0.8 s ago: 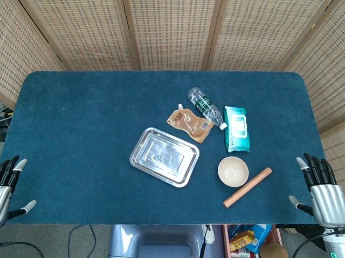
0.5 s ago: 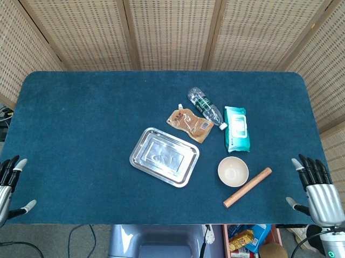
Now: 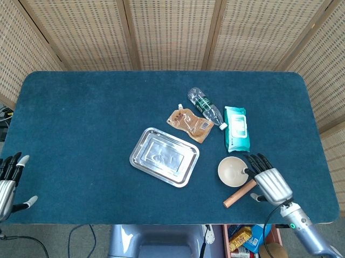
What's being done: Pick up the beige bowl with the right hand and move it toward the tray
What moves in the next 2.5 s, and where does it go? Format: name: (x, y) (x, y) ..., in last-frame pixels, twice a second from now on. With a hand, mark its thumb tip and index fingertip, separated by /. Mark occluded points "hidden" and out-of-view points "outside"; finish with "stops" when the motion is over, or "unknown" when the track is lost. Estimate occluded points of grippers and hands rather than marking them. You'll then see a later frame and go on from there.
beige bowl: (233, 171) (233, 171) (232, 170) (222, 163) (177, 158) (164, 154)
right hand: (251, 195)/(243, 171) (244, 190)/(238, 173) (238, 186)/(234, 174) (228, 179)/(224, 168) (185, 171)/(179, 161) (172, 166)/(165, 157)

